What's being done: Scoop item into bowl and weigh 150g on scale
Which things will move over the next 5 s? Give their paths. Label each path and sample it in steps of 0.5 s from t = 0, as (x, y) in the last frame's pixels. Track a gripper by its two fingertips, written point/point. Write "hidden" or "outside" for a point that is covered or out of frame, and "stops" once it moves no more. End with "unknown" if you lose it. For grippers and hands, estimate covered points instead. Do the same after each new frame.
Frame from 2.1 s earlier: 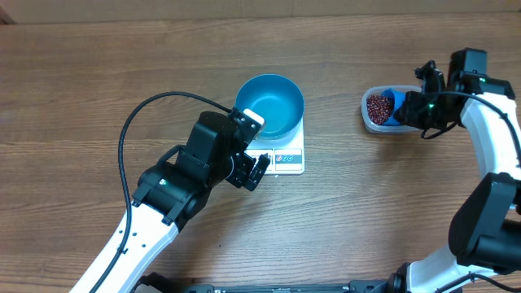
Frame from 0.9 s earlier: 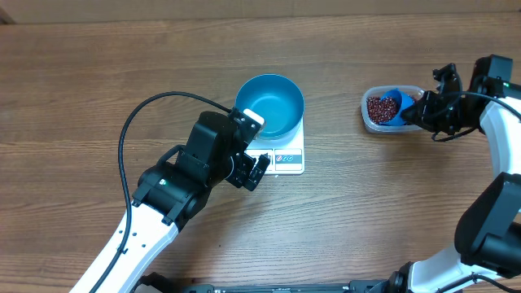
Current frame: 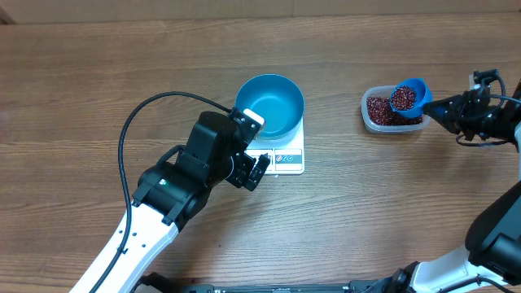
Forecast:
blue measuring scoop: (413, 98) (405, 92) (388, 70) (328, 63) (302, 76) (295, 81) (287, 86) (280, 89) (278, 88) (278, 87) (280, 84)
robot's right gripper: (425, 108)/(425, 108) (420, 102)/(420, 102) (404, 82)/(404, 82) (345, 74)/(345, 74) (310, 86)/(310, 86) (302, 88)/(302, 88) (299, 90)/(299, 90) (291, 96)/(291, 96) (292, 97)/(292, 97) (293, 93)/(293, 93) (293, 91)/(293, 91)

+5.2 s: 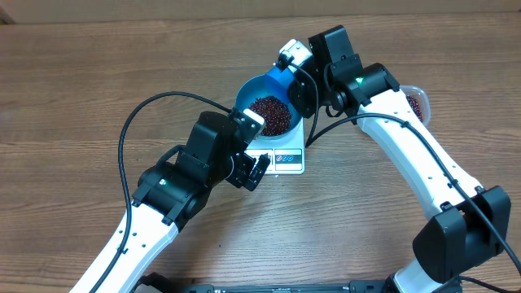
blue measuring scoop: (281, 83) (294, 69) hidden hidden hidden (394, 112) hidden hidden hidden hidden hidden
robot's right gripper: (293, 91)/(293, 91) (308, 79)/(308, 79) (353, 77)/(353, 77) (399, 84)/(399, 84) (401, 103)/(401, 103) (401, 112)/(401, 112) (398, 115)/(398, 115) (393, 115)/(393, 115) (388, 114)/(388, 114) (381, 114)/(381, 114) (382, 116)/(382, 116)

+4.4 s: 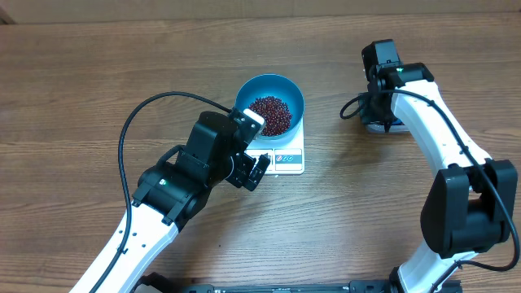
robot's right gripper: (382, 114)/(382, 114) (382, 115)/(382, 115) (384, 116)/(384, 116) (384, 115)/(384, 115) (390, 114)/(390, 114) (393, 115)/(393, 115) (391, 116)/(391, 116) (388, 117)/(388, 117) (395, 116)/(395, 116) (400, 116)/(400, 116) (410, 113)/(410, 113)

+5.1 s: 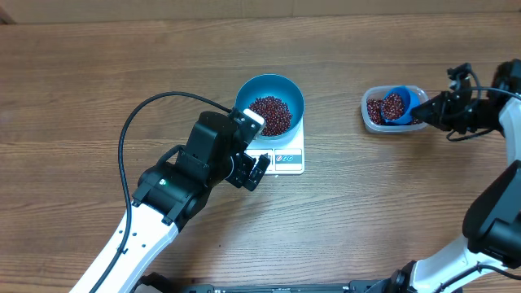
blue measuring scoop: (402, 106) (404, 100) (401, 94) (396, 83) (368, 68) (333, 57) (319, 68) (304, 79) (292, 88) (287, 90) (282, 90)
robot's right gripper: (414, 113)/(414, 113) (420, 109)/(420, 109) (416, 105)/(416, 105) (413, 96)/(413, 96) (389, 81)/(389, 81) (352, 71)/(352, 71) (316, 85)/(316, 85) (303, 94)/(303, 94) (300, 95)/(300, 95) (293, 98)/(293, 98) (291, 100)/(291, 100)

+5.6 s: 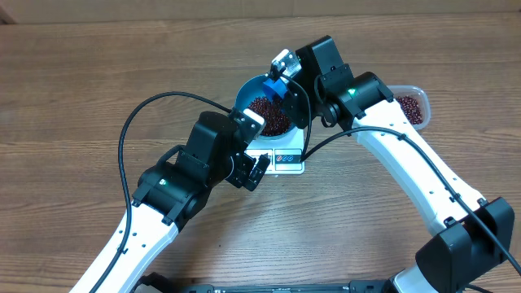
blue measuring scoop: (277, 90) (275, 91) (278, 91) (298, 69) (318, 47) (399, 42) hidden (392, 114) hidden hidden hidden
robot's right gripper: (290, 100)/(290, 100) (290, 100)/(290, 100) (292, 97)/(292, 97) (293, 89)/(293, 89) (328, 60)/(328, 60) (390, 65)/(390, 65) (408, 90)/(408, 90) (396, 107)/(396, 107) (389, 119)/(389, 119) (375, 115)/(375, 115) (376, 112)/(376, 112)

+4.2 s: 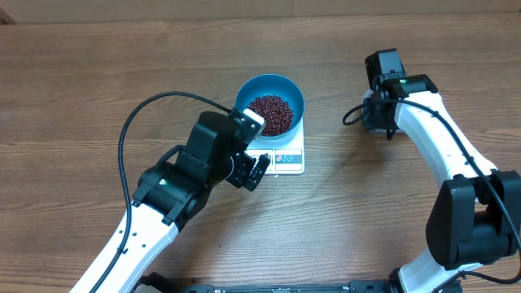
blue measuring scoop: hidden hidden hidden (389, 107) (396, 106) (397, 101) (395, 89) (372, 83) (333, 82) (312, 80) (303, 79)
robot's right gripper: (387, 119)/(387, 119) (372, 114)/(372, 114) (380, 111)/(380, 111) (391, 111)/(391, 111) (409, 110)/(409, 110) (407, 105)/(407, 105) (412, 96)/(412, 96) (403, 87)/(403, 87) (351, 91)/(351, 91) (328, 91)/(328, 91) (321, 87)/(321, 87)

